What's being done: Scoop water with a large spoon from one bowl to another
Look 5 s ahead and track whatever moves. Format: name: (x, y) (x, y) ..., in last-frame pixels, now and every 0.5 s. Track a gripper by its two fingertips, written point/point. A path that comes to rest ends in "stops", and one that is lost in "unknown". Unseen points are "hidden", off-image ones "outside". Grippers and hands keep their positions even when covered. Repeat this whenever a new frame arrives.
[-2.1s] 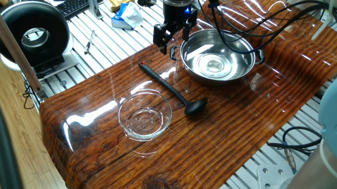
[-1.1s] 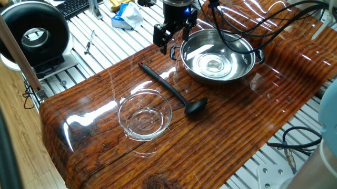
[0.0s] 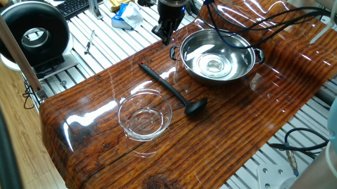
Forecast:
gripper: (164, 44)/(165, 44) (163, 44)/(163, 44) (158, 49)/(158, 49) (159, 55)/(159, 54) (159, 56)/(159, 56) (159, 56)/(159, 56) (158, 56)/(159, 56) (158, 56)/(158, 56) (161, 57)/(161, 57) (168, 61)/(168, 61) (172, 63)/(173, 62)

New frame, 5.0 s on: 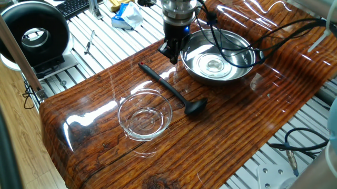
gripper: (171, 63)/(173, 62) (168, 72)/(174, 67) (165, 79)/(174, 71) (161, 82)/(171, 73) (161, 82)/(169, 75) (167, 77)/(167, 77) (170, 79)/(170, 79) (166, 84)/(172, 80) (163, 87)/(173, 80) (164, 86)/(173, 79) (161, 87)/(170, 80)

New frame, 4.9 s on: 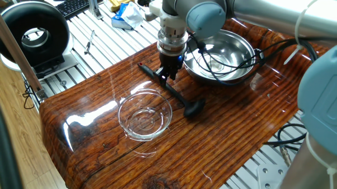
black ladle: (173, 91) (174, 91) (174, 91) (175, 89) (174, 88) (171, 87) (168, 82) (168, 78) (168, 74) stops
gripper: (162, 87)/(172, 79) (159, 88)/(168, 82) (159, 89)/(167, 82) (161, 87)/(166, 82) (163, 84)/(164, 83) (160, 84)/(160, 83) (158, 79)/(159, 79) (156, 74)/(157, 74) (157, 71)/(157, 71) (161, 71)/(161, 71) (160, 71)/(161, 71)

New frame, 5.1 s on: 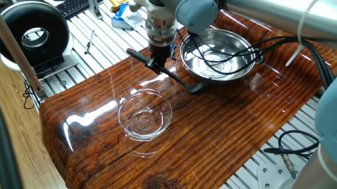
black ladle: (170, 73) (165, 71) (167, 62) (168, 46) (166, 39) (167, 37) (168, 39) (169, 41) (170, 45) (171, 47) (173, 50)
gripper: (159, 71)/(159, 71) (154, 70)/(154, 69) (156, 58)/(156, 58) (157, 47)/(157, 47) (156, 42)/(156, 42) (156, 42)/(156, 42) (159, 43)/(158, 43) (159, 46)/(159, 45) (161, 49)/(161, 49) (162, 52)/(162, 52) (165, 54)/(165, 54)

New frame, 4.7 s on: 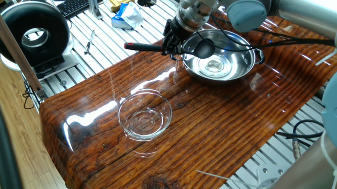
black ladle: (172, 49) (175, 50) (176, 51) (176, 51) (178, 54) (176, 60) (173, 62) stops
gripper: (163, 52)/(162, 52) (165, 55)/(165, 54) (167, 55)/(167, 53) (168, 57)/(167, 51) (166, 58)/(165, 50) (164, 59)/(163, 52) (164, 62)/(162, 52) (162, 71)/(160, 59) (161, 77)/(160, 66) (158, 78)/(156, 66) (154, 76)/(152, 64)

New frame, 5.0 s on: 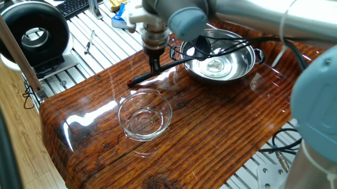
black ladle: (172, 62) (171, 61) (171, 61) (173, 65) (175, 63) (173, 55) (171, 47) (170, 44) (172, 49) (173, 53) (175, 59)
gripper: (153, 75)/(152, 64) (153, 78)/(152, 66) (156, 80)/(155, 70) (159, 76)/(159, 74) (160, 73)/(160, 73) (156, 64)/(156, 64) (153, 54)/(153, 54) (152, 51)/(152, 50) (154, 53)/(154, 53) (157, 58)/(157, 57) (158, 63)/(158, 63)

